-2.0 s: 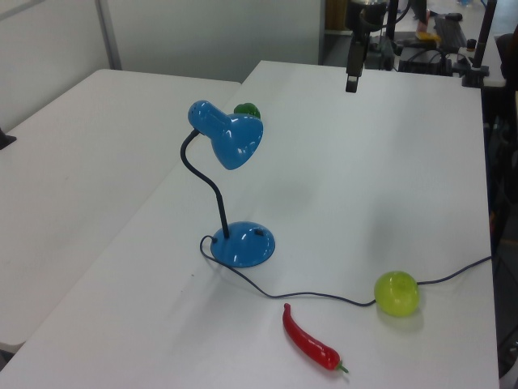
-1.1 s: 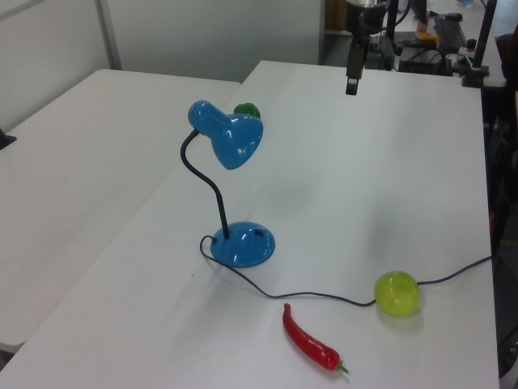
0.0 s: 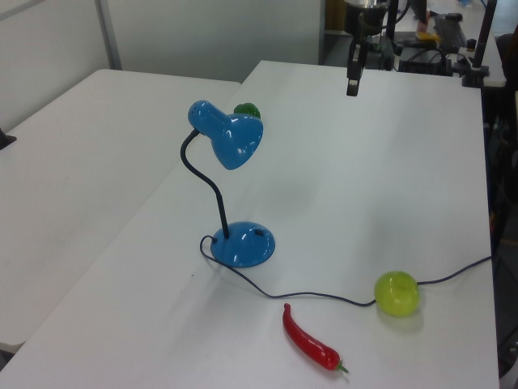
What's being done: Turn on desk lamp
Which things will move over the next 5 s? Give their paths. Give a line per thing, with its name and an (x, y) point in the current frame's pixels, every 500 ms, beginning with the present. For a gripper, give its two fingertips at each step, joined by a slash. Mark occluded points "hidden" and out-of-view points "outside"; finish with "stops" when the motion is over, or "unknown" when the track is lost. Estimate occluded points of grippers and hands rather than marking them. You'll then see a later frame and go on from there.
gripper: (352, 95)/(352, 95) (351, 107)/(351, 107) (333, 147)/(333, 147) (314, 170)/(314, 170) (293, 190)/(293, 191) (275, 202)/(275, 202) (265, 217)/(265, 217) (261, 221)/(261, 221) (258, 225)/(258, 226) stops

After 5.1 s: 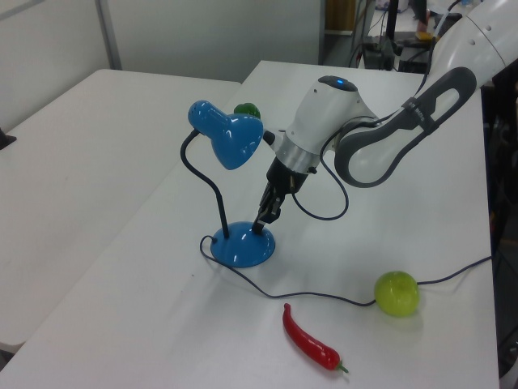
gripper: (255, 229)/(255, 229) (255, 230)/(255, 230) (255, 230)/(255, 230) (254, 230)/(254, 231) (254, 231)/(254, 231) (255, 228)/(255, 229) (273, 218)/(273, 218) (311, 194)/(311, 197) (352, 126)/(350, 140) (376, 69)/(370, 82) (364, 62)/(356, 74)

